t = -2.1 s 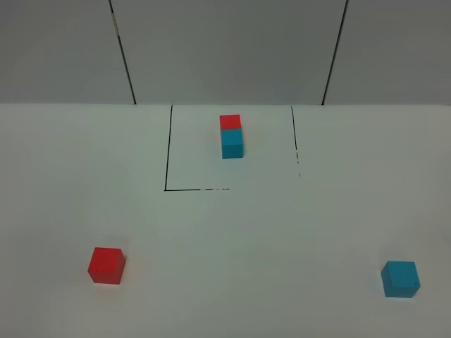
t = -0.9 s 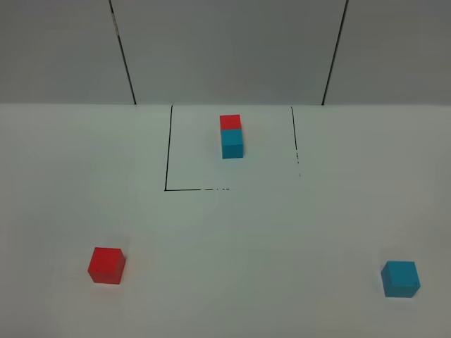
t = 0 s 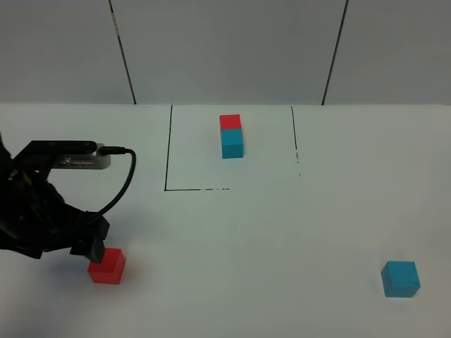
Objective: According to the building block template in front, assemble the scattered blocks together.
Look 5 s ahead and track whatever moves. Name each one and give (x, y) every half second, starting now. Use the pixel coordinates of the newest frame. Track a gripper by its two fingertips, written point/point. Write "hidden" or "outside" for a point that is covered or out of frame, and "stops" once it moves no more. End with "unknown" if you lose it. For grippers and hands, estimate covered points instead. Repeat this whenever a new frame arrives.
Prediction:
red cube: (107, 265) (107, 265) (107, 265) (106, 266) (134, 254) (187, 232) (215, 226) (217, 228) (226, 230) stops
left gripper: (37, 257)/(99, 261) (62, 267)/(119, 269) (76, 269)/(131, 275) (84, 277)/(125, 281) (122, 271)/(144, 264) (183, 257)/(188, 229) (212, 253)/(213, 221) (215, 254)/(217, 222) (224, 259)/(226, 225) (225, 259)/(227, 225) (223, 246)/(225, 208)

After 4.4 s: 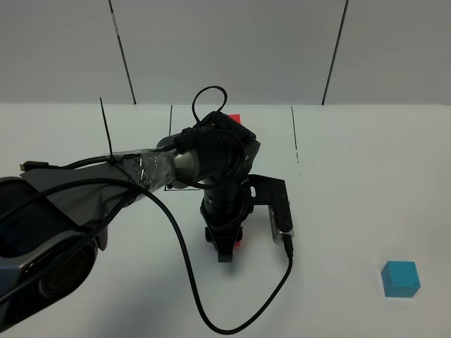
left gripper: (225, 261)/(227, 227) (223, 247)/(225, 210) (221, 234)/(223, 193) (149, 176)/(158, 148) (45, 142)/(46, 118) outside outside outside outside outside outside

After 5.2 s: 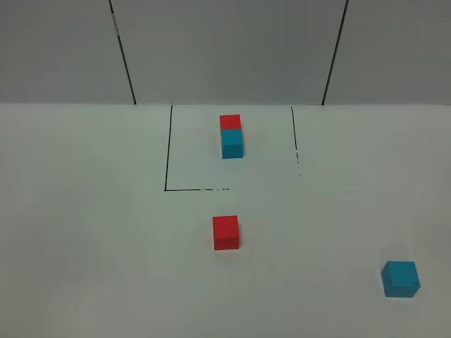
blue cube: (400, 279) (400, 279) (400, 279) (400, 279) (400, 279) (396, 278) (356, 218) (310, 217) (275, 227) (258, 230) (254, 230)
right gripper: outside outside (426, 282)/(449, 294) (371, 272)/(440, 278) (361, 284)/(428, 287) (375, 288)/(415, 289) (351, 233)/(364, 213) (315, 241)/(317, 212) (285, 254)/(281, 223) (268, 255)/(265, 223) (264, 256)/(262, 224)

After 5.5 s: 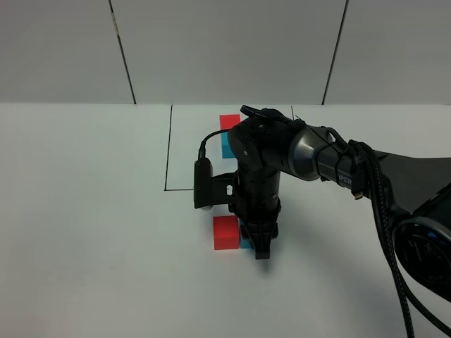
right gripper: (262, 258)/(260, 225) (261, 258)/(259, 226) (259, 260)/(257, 227) (259, 237)/(264, 208) (261, 197)/(277, 174) (326, 178)/(327, 155) (385, 168)/(371, 144) (356, 189)/(344, 159) (286, 230)/(280, 190) (251, 252)/(249, 205) (235, 263)/(235, 212)

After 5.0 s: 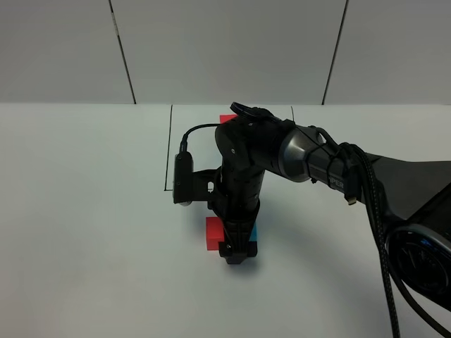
red cube: (218, 233) (218, 233) (218, 234) (220, 222) (234, 219) (239, 211) (240, 212) (235, 217) stops
blue cube: (244, 232) (244, 232) (244, 234) (242, 233) (237, 240) (240, 233) (240, 233) (235, 238) stops
right gripper: (235, 263)/(235, 212) (234, 264)/(233, 216) (233, 263)/(233, 228) (205, 246)/(231, 219) (218, 237)/(249, 230) (224, 228)/(254, 226) (225, 229)/(254, 230) (215, 236)/(253, 236) (200, 218)/(257, 217) (271, 175)/(341, 177) outside

